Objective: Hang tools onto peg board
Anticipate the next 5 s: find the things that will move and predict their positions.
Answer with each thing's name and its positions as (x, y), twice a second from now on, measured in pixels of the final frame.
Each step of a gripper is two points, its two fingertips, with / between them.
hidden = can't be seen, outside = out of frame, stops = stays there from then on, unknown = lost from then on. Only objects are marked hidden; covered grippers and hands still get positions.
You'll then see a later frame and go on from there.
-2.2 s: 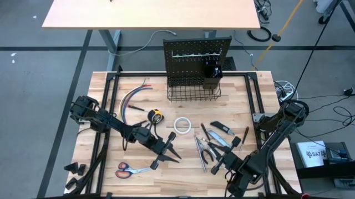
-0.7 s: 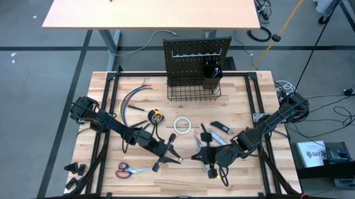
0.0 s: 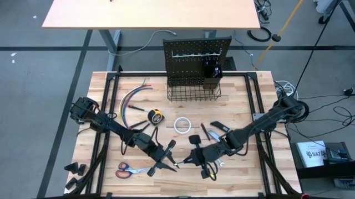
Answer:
small silver wrench: (182, 162) (182, 161) (181, 160) (188, 146) (205, 107) (217, 70) stops
robot's left gripper: (179, 169)/(177, 172) (179, 168)/(177, 172) (179, 169)/(177, 172) (180, 168)/(177, 171) (184, 144)/(184, 148) (182, 137)/(183, 140) (182, 137)/(182, 140) (182, 139)/(182, 142) (183, 145)/(182, 148) (186, 148)/(186, 151) (211, 148)/(210, 151)
robot's right gripper: (184, 161)/(184, 161) (182, 161)/(182, 161) (180, 163)/(180, 163) (186, 151)/(186, 151) (216, 93)/(216, 93) (217, 70)/(217, 70) (211, 73)/(212, 72) (213, 79)/(217, 75) (214, 140)/(215, 136) (216, 162)/(217, 158) (218, 162)/(218, 157)

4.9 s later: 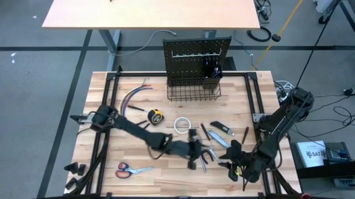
robot's right gripper: (218, 163)/(219, 158) (216, 162)/(217, 157) (215, 161)/(216, 156) (215, 161)/(216, 156) (215, 161)/(216, 156) (215, 161)/(216, 156) (215, 161)/(216, 156) (215, 161)/(216, 156) (215, 161)/(216, 156) (214, 161)/(216, 156) (214, 157)/(216, 153)

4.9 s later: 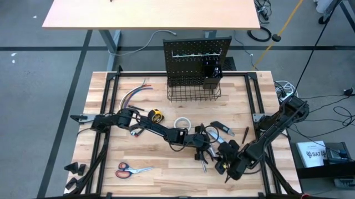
silver adjustable wrench: (215, 154) (215, 151) (215, 151) (218, 152) (215, 129) (213, 107) (212, 86) (211, 70) (210, 66) (210, 63) (210, 62)
robot's left gripper: (209, 143)/(209, 146) (209, 143)/(209, 146) (209, 144)/(209, 147) (208, 142)/(207, 145) (191, 127)/(191, 131) (187, 123)/(188, 127) stops
robot's right gripper: (213, 157)/(216, 154) (215, 156)/(218, 153) (219, 154)/(219, 154) (219, 154)/(219, 154) (216, 137)/(216, 137) (230, 91)/(230, 91) (218, 75)/(218, 75) (212, 71)/(212, 71) (210, 66)/(210, 66) (210, 62)/(210, 62) (210, 64)/(212, 63)

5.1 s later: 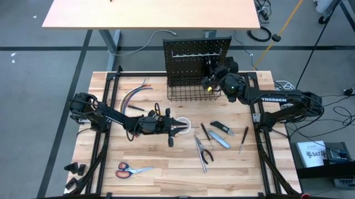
robot's left gripper: (187, 124)/(187, 127) (187, 124)/(187, 128) (187, 130)/(187, 133) (187, 133)/(187, 136) (187, 133)/(187, 137) (187, 134)/(186, 138) (188, 145)/(187, 149) (179, 161)/(178, 165) (149, 174)/(149, 178) (163, 167)/(162, 171) (176, 157)/(176, 161)
robot's right gripper: (209, 64)/(213, 62) (212, 65)/(218, 61) (201, 117)/(201, 111) (219, 154)/(221, 149) (212, 152)/(214, 147) (203, 146)/(206, 141) (200, 154)/(203, 149) (197, 163)/(199, 157) (193, 165)/(194, 159) (196, 153)/(199, 148) (196, 152)/(198, 150)

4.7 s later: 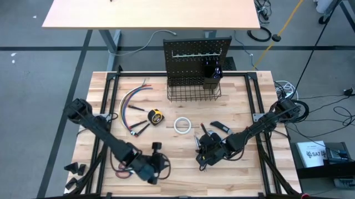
long silver metal rod: (200, 154) (200, 154) (200, 154) (200, 153) (200, 153) (200, 153) (199, 155) (198, 157) (197, 159) stops
robot's left gripper: (170, 162)/(169, 166) (182, 161)/(181, 164) (182, 161)/(181, 165) (182, 161)/(181, 164) (181, 161)/(180, 164) (180, 163)/(178, 167) (180, 163)/(179, 167) (180, 163)/(179, 167) (182, 160)/(181, 164) (183, 157)/(182, 161) (183, 157)/(182, 161)
robot's right gripper: (196, 151)/(198, 147) (197, 154)/(199, 151) (198, 154)/(200, 151) (198, 153)/(200, 150) (200, 153)/(201, 151) (201, 155)/(202, 154) (201, 156)/(201, 156) (196, 161)/(196, 161) (195, 161)/(195, 160) (194, 163)/(196, 158) (201, 165)/(202, 160)

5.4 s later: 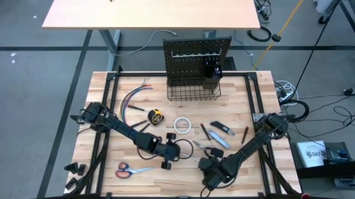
robot's left gripper: (179, 151)/(179, 154) (175, 145)/(175, 148) (177, 149)/(177, 149) (176, 149)/(176, 150) (176, 149)/(176, 150) (176, 149)/(176, 150) (176, 149)/(176, 150) (176, 149)/(176, 149) (173, 153)/(173, 153) stops
robot's right gripper: (206, 169)/(207, 164) (221, 177)/(222, 171) (214, 173)/(215, 169) (210, 170)/(212, 165) (214, 170)/(216, 166) (208, 167)/(209, 162) (205, 168)/(206, 163) (210, 164)/(210, 164) stops

